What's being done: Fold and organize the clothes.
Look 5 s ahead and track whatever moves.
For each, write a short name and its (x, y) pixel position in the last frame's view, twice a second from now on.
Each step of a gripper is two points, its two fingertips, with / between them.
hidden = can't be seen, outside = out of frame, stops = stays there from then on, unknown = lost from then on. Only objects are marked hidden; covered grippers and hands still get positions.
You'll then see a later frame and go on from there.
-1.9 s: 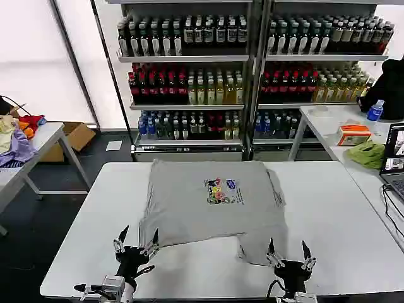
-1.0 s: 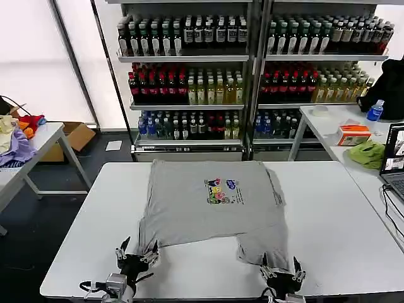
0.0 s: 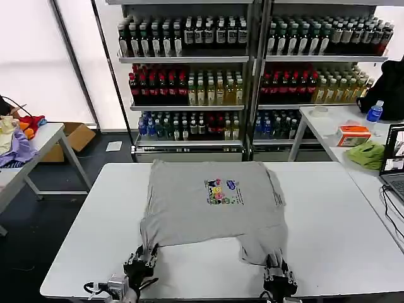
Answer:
gray printed T-shirt: (216, 207) (216, 207) (215, 201) (215, 195) (214, 190) (213, 188) stops
robot's left gripper: (153, 248)/(153, 248) (154, 243)/(154, 243) (152, 227)/(152, 227) (152, 212)/(152, 212) (154, 199)/(154, 199) (157, 192)/(157, 192) (149, 190)/(168, 191) (147, 190)/(166, 190) (149, 191)/(168, 192) (150, 196)/(169, 197) (148, 197)/(168, 197)
robot's right gripper: (274, 261)/(274, 261) (274, 250)/(274, 250) (279, 223)/(279, 223) (274, 196)/(274, 196) (273, 183)/(273, 183) (267, 180)/(267, 180) (253, 177)/(273, 176) (256, 171)/(277, 173) (260, 173)/(280, 177) (255, 172)/(273, 180) (265, 187)/(285, 193)

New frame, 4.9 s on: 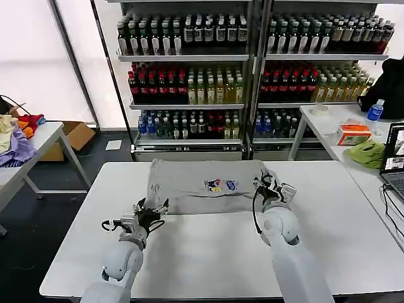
gray printed T-shirt: (213, 187) (213, 187) (213, 187) (213, 188) (213, 188) (214, 192) (216, 204) (218, 224) (220, 238) stops
robot's left gripper: (149, 197)/(168, 198) (147, 197)/(167, 198) (146, 199)/(164, 200) (151, 204)/(151, 204) (150, 208)/(150, 208) (151, 212)/(151, 212) (147, 223)/(148, 223) (142, 257)/(142, 257) (129, 274)/(154, 279) (127, 239)/(154, 244) (136, 197)/(158, 204)
robot's right gripper: (263, 183)/(282, 190) (271, 197)/(292, 202) (271, 197)/(291, 201) (281, 202)/(281, 202) (280, 205)/(280, 205) (281, 207)/(281, 207) (287, 230)/(287, 230) (303, 258)/(303, 258) (291, 260)/(318, 265) (289, 218)/(316, 222) (267, 185)/(288, 182)

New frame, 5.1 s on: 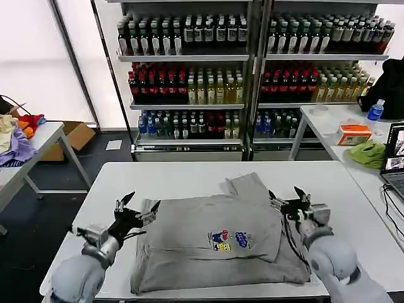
gray printed T-shirt: (219, 240) (219, 240) (219, 240) (219, 240) (219, 240) (219, 240) (219, 240) (219, 240) (219, 243) (220, 251) (221, 255)
robot's left gripper: (140, 192)/(161, 199) (144, 189)/(162, 194) (139, 197)/(157, 201) (137, 200)/(155, 204) (148, 202)/(149, 202) (152, 203)/(152, 203) (152, 201)/(152, 201) (149, 193)/(149, 193) (149, 203)/(150, 203) (151, 221)/(151, 221) (154, 234)/(154, 234)
robot's right gripper: (265, 182)/(285, 178) (257, 166)/(276, 163) (250, 167)/(268, 164) (246, 173)/(263, 171) (252, 180)/(252, 180) (252, 182)/(252, 182) (253, 176)/(253, 176) (255, 167)/(255, 167) (262, 188)/(262, 188) (277, 211)/(277, 211) (290, 221)/(290, 221)

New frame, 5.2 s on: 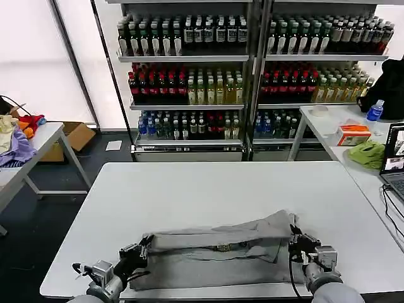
gray printed T-shirt: (221, 255) (221, 255) (222, 255) (222, 255) (222, 255) (222, 255) (222, 255) (222, 254) (201, 251) (157, 245) (153, 244)
robot's left gripper: (154, 236)/(154, 236) (157, 241)/(157, 241) (155, 235)/(155, 235) (145, 235)/(167, 242) (134, 228)/(158, 232) (135, 237)/(158, 240) (136, 242)/(159, 244) (152, 251)/(152, 251) (144, 245)/(144, 245) (67, 215)/(67, 215) (64, 207)/(64, 207)
robot's right gripper: (291, 227)/(291, 227) (287, 239)/(287, 239) (286, 240)/(286, 240) (275, 241)/(299, 238) (286, 212)/(312, 211) (282, 202)/(308, 200) (277, 204)/(303, 202) (276, 205)/(302, 204) (276, 202)/(302, 200) (273, 203)/(299, 201) (277, 204)/(304, 202)

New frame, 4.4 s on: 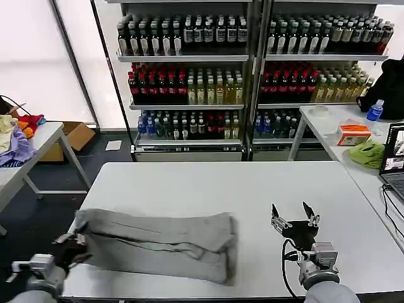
gray printed T-shirt: (157, 246) (154, 244) (150, 243) (147, 242) (148, 242) stops
robot's left gripper: (86, 222)/(86, 222) (54, 206)/(54, 206) (118, 220)/(118, 220) (160, 225)/(160, 225) (174, 228)/(174, 228) (173, 227)/(195, 232) (174, 226)/(195, 230) (139, 215)/(162, 218) (118, 221)/(141, 223) (117, 228)/(139, 230) (125, 233)/(128, 233)
robot's right gripper: (274, 202)/(300, 200) (276, 204)/(302, 202) (280, 205)/(308, 204) (279, 209)/(307, 209) (275, 212)/(302, 211) (269, 212)/(295, 210) (266, 214)/(292, 211) (259, 213)/(285, 211) (258, 215)/(284, 212) stops

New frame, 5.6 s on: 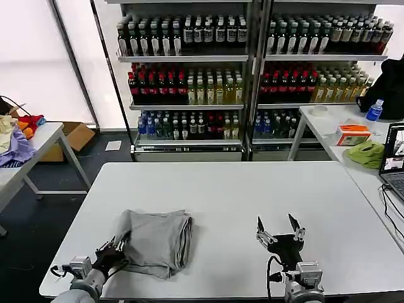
gray printed T-shirt: (151, 242) (114, 237) (71, 224) (105, 229) (139, 234) (173, 239) stops
robot's left gripper: (127, 233)/(127, 233) (86, 219)/(86, 219) (50, 198)/(50, 198) (120, 208)/(120, 208) (169, 219)/(191, 223) (182, 214)/(204, 218) (143, 204)/(166, 205) (124, 205)/(148, 205) (120, 206)/(144, 206) (119, 209)/(144, 208) (121, 211)/(145, 211)
robot's right gripper: (260, 214)/(286, 212) (258, 212)/(283, 210) (258, 214)/(284, 212) (263, 215)/(290, 214) (260, 220)/(285, 218) (246, 223)/(270, 222) (218, 223)/(239, 223) (203, 235)/(222, 235) (212, 239)/(212, 239) (213, 240)/(213, 240) (201, 234)/(223, 232)

